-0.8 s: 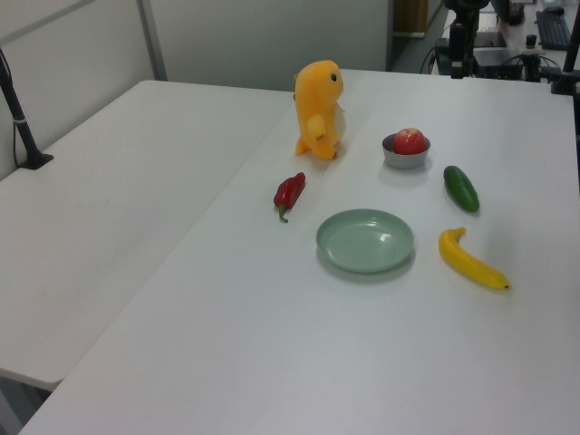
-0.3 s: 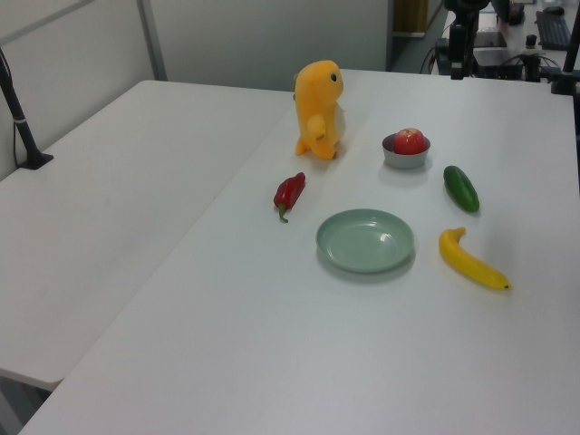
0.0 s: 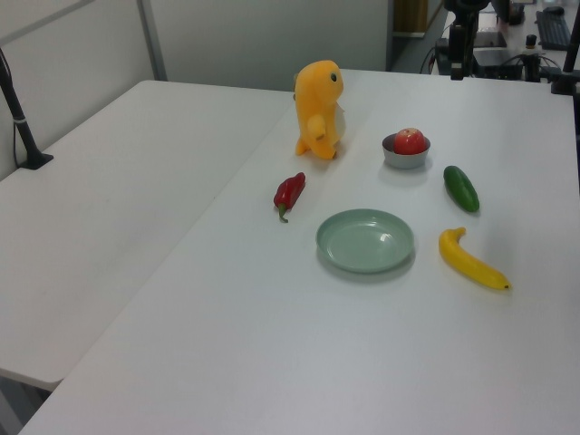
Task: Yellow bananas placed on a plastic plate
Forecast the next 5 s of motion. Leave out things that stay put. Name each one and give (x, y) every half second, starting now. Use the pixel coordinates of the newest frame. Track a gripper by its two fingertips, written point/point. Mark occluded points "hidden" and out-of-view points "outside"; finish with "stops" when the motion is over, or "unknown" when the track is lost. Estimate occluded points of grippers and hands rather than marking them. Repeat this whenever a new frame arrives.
gripper: (468, 60)/(458, 79) (468, 60)/(458, 80) (468, 62)/(457, 82) (466, 67)/(456, 86) (465, 65)/(456, 85) (490, 98)/(485, 123) (497, 182)/(487, 210) (482, 222)/(464, 247) (470, 240)/(451, 262) (468, 249)/(455, 265) (465, 253)/(458, 262)

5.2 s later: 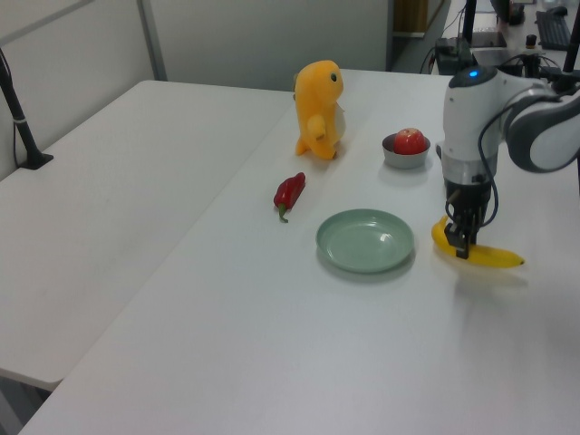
yellow banana: (471, 250) (471, 191) (453, 161) (415, 156) (371, 170) (356, 200) (356, 224) (356, 240) (355, 246) stops
gripper: (469, 248)/(462, 257) (467, 186)/(460, 195) (448, 157)/(440, 164) (411, 151)/(403, 158) (369, 166)/(361, 172) (352, 195)/(345, 200) (354, 220)/(347, 227) (357, 225)/(346, 235) (362, 216)/(341, 235) (383, 166)/(369, 187) (427, 87)/(418, 106)

